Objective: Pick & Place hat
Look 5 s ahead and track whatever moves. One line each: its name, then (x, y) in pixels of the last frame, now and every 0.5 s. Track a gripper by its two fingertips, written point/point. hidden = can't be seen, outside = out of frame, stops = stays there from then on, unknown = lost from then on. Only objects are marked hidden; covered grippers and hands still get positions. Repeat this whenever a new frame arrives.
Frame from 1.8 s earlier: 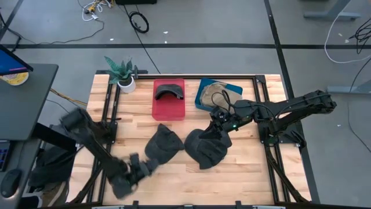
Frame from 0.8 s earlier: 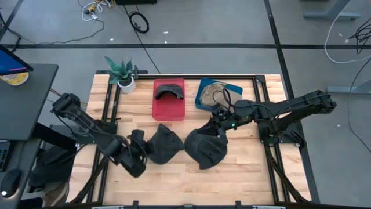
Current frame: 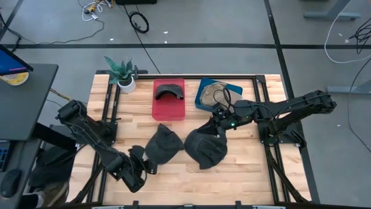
black baseball cap: (164, 145) (164, 145) (164, 145) (165, 142) (165, 140) (165, 139) (166, 136) (167, 132) stops
robot's left gripper: (147, 164)/(154, 165) (150, 167)/(161, 167) (153, 162)/(164, 163) (156, 155)/(164, 155) (158, 155)/(158, 155) (168, 161)/(168, 161) (176, 156)/(176, 156) (175, 135)/(175, 135) (180, 154)/(181, 157) (176, 153)/(176, 156) (160, 151)/(159, 157)
robot's right gripper: (197, 131)/(197, 131) (197, 129)/(197, 129) (196, 127)/(196, 127) (196, 127)/(196, 127) (196, 127)/(196, 127) (196, 127)/(196, 127) (196, 128)/(196, 128) (208, 122)/(207, 122) (207, 125)/(207, 125) (205, 124)/(205, 124) (203, 120)/(203, 120)

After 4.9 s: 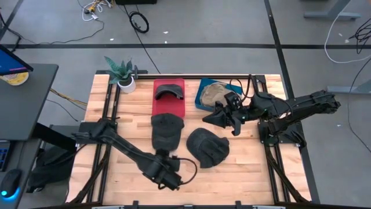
robot's left gripper: (165, 154)/(164, 159) (157, 153)/(156, 165) (159, 151)/(159, 164) (159, 155)/(160, 167) (164, 155)/(167, 168) (172, 163)/(172, 175) (166, 151)/(167, 162) (165, 146)/(167, 157) (166, 144)/(167, 154) (166, 140)/(169, 150) (166, 137)/(170, 146)

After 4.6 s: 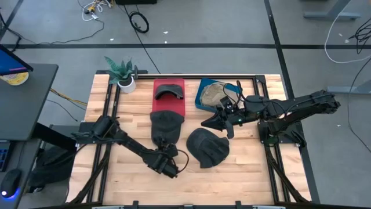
black baseball cap: (166, 129) (166, 127) (166, 128) (165, 129) (165, 129) (165, 129) (165, 129) (165, 129) (164, 130) (162, 128) (173, 136)
robot's left gripper: (166, 139)/(170, 148) (166, 137)/(170, 146) (169, 145)/(169, 146) (174, 149)/(174, 149) (164, 157)/(164, 165) (155, 147)/(156, 160) (162, 142)/(164, 155) (161, 140)/(163, 151) (159, 142)/(160, 149) (154, 142)/(154, 143) (155, 146)/(155, 146)

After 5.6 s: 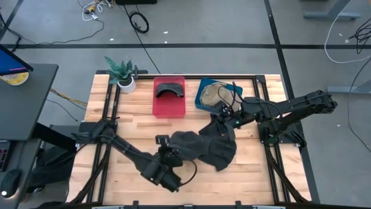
black baseball cap: (187, 146) (200, 149) (187, 122) (179, 115) (173, 111) (168, 107) (162, 103) (166, 102) (163, 100) (168, 98) (167, 95)
red plastic bin: (169, 97) (169, 97) (169, 97) (169, 97) (167, 97) (164, 97) (162, 96) (166, 96) (162, 94) (167, 94) (166, 94)
robot's left gripper: (171, 148)/(171, 148) (176, 147)/(176, 148) (162, 116)/(163, 116) (160, 109)/(160, 110) (158, 93)/(158, 93) (150, 96)/(150, 96) (153, 97)/(153, 98) (157, 97)/(158, 97) (153, 94)/(153, 95) (162, 90)/(162, 91) (160, 83)/(160, 84)
robot's right gripper: (199, 133)/(199, 133) (215, 139)/(214, 139) (224, 124)/(224, 123) (216, 118)/(215, 118) (201, 121)/(201, 121) (197, 118)/(197, 118) (196, 116)/(196, 116) (195, 112)/(195, 112) (195, 107)/(195, 107) (195, 99)/(195, 99) (195, 98)/(195, 98)

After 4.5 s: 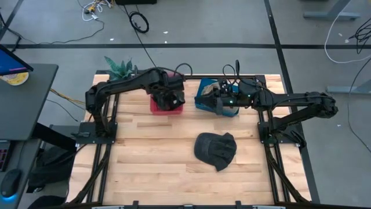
robot's left gripper: (162, 90)/(162, 90) (160, 83)/(160, 84) (162, 86)/(162, 86) (160, 78)/(161, 82) (157, 73)/(159, 82) (151, 68)/(155, 77) (157, 82)/(162, 91) (162, 89)/(166, 100) (164, 93)/(167, 104) stops
robot's right gripper: (195, 98)/(195, 98) (195, 98)/(195, 98) (195, 99)/(195, 99) (195, 101)/(195, 101) (195, 102)/(195, 102) (195, 102)/(195, 101) (223, 125)/(223, 125) (232, 140)/(238, 138) (227, 155)/(233, 147) (225, 157)/(228, 152) (225, 154)/(225, 154)

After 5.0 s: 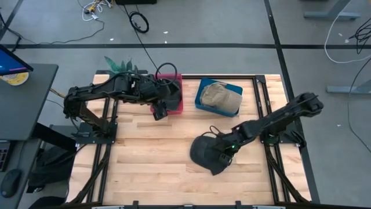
dark grey baseball cap: (211, 154) (203, 136) (209, 106) (210, 103) (201, 111) (198, 108) (193, 96) (176, 90) (170, 92) (170, 93) (173, 84)
robot's left gripper: (164, 92)/(168, 103) (165, 92)/(167, 103) (168, 82)/(170, 94) (176, 79)/(177, 93) (183, 81)/(183, 95) (183, 91)/(183, 97) (173, 85)/(173, 86) (149, 84)/(149, 85) (147, 88)/(147, 88) (152, 85)/(152, 85) (151, 86)/(151, 86)
robot's right gripper: (225, 155)/(225, 155) (218, 135)/(218, 135) (227, 105)/(226, 105) (233, 101)/(233, 101) (223, 108)/(223, 107) (221, 105)/(220, 105) (217, 101)/(212, 97) (211, 99)/(206, 94) (205, 99)/(205, 94) (206, 108)/(208, 102) (206, 108)/(209, 102)

